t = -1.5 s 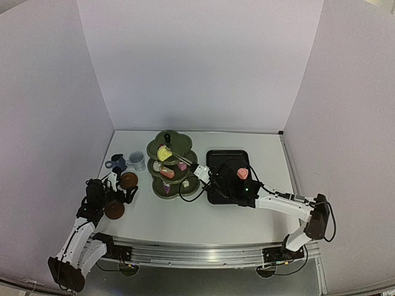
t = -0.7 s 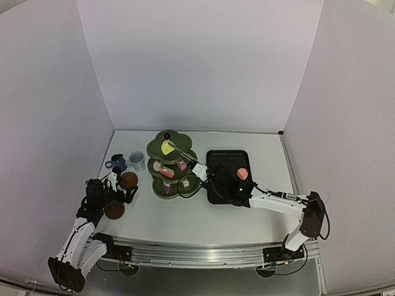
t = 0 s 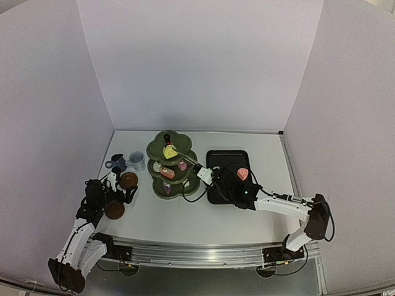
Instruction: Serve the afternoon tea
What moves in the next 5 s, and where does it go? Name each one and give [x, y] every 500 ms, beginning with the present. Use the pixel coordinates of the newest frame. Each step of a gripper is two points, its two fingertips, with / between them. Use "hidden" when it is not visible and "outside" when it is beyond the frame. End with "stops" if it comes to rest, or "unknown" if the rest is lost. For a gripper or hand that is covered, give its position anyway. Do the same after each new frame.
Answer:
metal tongs: [194, 163] [195, 164] [197, 165] [202, 164] [221, 153] [255, 162] [256, 182] [253, 183] [251, 184] [251, 177] [253, 166]
right gripper: [193, 166]/[196, 162] [194, 167]/[197, 162] [195, 168]/[198, 163] [200, 166]/[204, 162] [219, 154]/[224, 151] [253, 162]/[257, 160] [253, 181]/[258, 180] [251, 183]/[256, 181] [249, 184]/[254, 182] [249, 176]/[254, 175] [250, 164]/[255, 163]

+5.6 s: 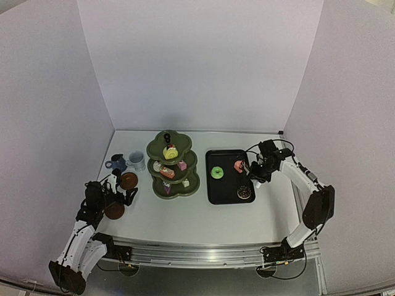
pink roll cake: [239, 166] [241, 166] [241, 166] [238, 166] [235, 161] [226, 141] [192, 127] [180, 132] [183, 133] [181, 136] [181, 139]
metal tongs: [251, 174] [252, 173] [254, 171] [251, 172] [249, 170] [241, 155] [212, 142] [199, 143] [201, 145] [199, 148] [200, 151]
right gripper: [248, 175]/[252, 172] [250, 173]/[254, 171] [251, 173]/[255, 170] [248, 173]/[253, 170] [247, 171]/[251, 168] [238, 154]/[242, 152] [210, 142]/[213, 139] [197, 144]/[200, 140] [197, 146]/[201, 142] [194, 149]/[198, 146] [194, 152]/[198, 148]

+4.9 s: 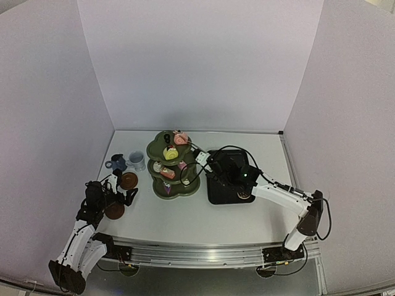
green donut: hidden hidden hidden hidden [217, 173] [217, 173] [217, 173] [217, 173] [217, 172] [204, 150] [185, 118]
metal tongs: [199, 150] [200, 152] [201, 153] [205, 154] [221, 151] [236, 169] [234, 173] [233, 176] [233, 176] [223, 159] [207, 133]
right gripper: [194, 152]/[197, 148] [195, 154]/[199, 149] [196, 155]/[200, 150] [201, 155]/[205, 150] [219, 151]/[224, 147] [234, 169]/[239, 166] [232, 175]/[237, 172] [231, 178]/[236, 174] [230, 177]/[234, 174] [220, 160]/[224, 157] [206, 135]/[210, 132]

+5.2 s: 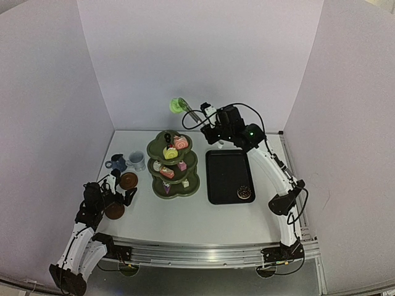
green donut: [177, 105] [170, 120] [169, 129] [169, 130] [169, 132] stops
metal tongs: [201, 123] [194, 134] [193, 141] [193, 142] [194, 142] [195, 141] [199, 137] [207, 135] [240, 157] [250, 186] [250, 196]
right gripper: [200, 125]/[204, 122] [194, 137]/[197, 134] [193, 144]/[197, 141] [194, 145]/[197, 141] [194, 146]/[198, 142] [196, 144]/[200, 140] [198, 141]/[202, 137] [206, 139]/[211, 135] [236, 158]/[242, 156] [246, 187]/[251, 185] [247, 196]/[252, 194]

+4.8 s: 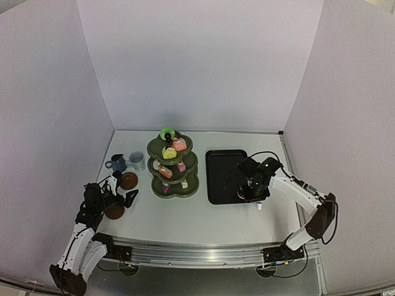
chocolate sprinkle donut: [244, 193] [242, 191] [239, 189] [237, 186] [237, 186] [238, 186] [231, 165] [223, 138] [209, 118] [155, 135] [148, 141]
metal tongs: [251, 195] [249, 196] [247, 196] [246, 197] [248, 193] [251, 190] [246, 174] [239, 154] [227, 139] [180, 148] [173, 150]
left gripper: [125, 181]/[138, 190] [125, 181]/[138, 190] [125, 181]/[139, 190] [125, 181]/[139, 190] [125, 181]/[139, 190] [125, 181]/[139, 190] [124, 180]/[138, 189] [122, 179]/[136, 187] [120, 177]/[134, 186] [114, 176]/[130, 181] [113, 175]/[129, 180]
right gripper: [248, 196]/[253, 194] [246, 196]/[251, 193] [244, 196]/[249, 193] [242, 196]/[248, 193] [244, 193]/[250, 190] [247, 191]/[252, 187] [243, 175]/[248, 172] [237, 155]/[241, 153] [225, 140]/[229, 138] [176, 148]/[180, 145] [168, 150]/[171, 147]

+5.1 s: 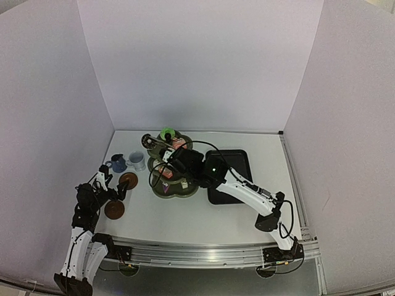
chocolate sprinkle donut: [149, 142] [151, 143] [152, 144] [152, 144] [151, 145] [152, 145] [155, 145] stops
metal tongs: [173, 150] [175, 151] [176, 152] [175, 152] [175, 153] [175, 153] [177, 152] [178, 150] [186, 138] [250, 142] [247, 171]
left gripper: [113, 175]/[129, 180] [113, 175]/[129, 180] [113, 175]/[129, 180] [114, 175]/[129, 181] [117, 169]/[131, 174] [123, 152]/[134, 157] [124, 144]/[137, 153] [125, 142]/[138, 152] [124, 143]/[138, 152] [122, 148]/[135, 155] [123, 155]/[134, 158]
right gripper: [169, 150]/[172, 147] [170, 151]/[172, 148] [171, 152]/[173, 149] [171, 153]/[173, 149] [170, 154]/[173, 150] [171, 153]/[173, 150] [172, 153]/[175, 149] [173, 151]/[177, 146] [181, 138]/[186, 134] [247, 141]/[253, 141] [244, 171]/[249, 170]

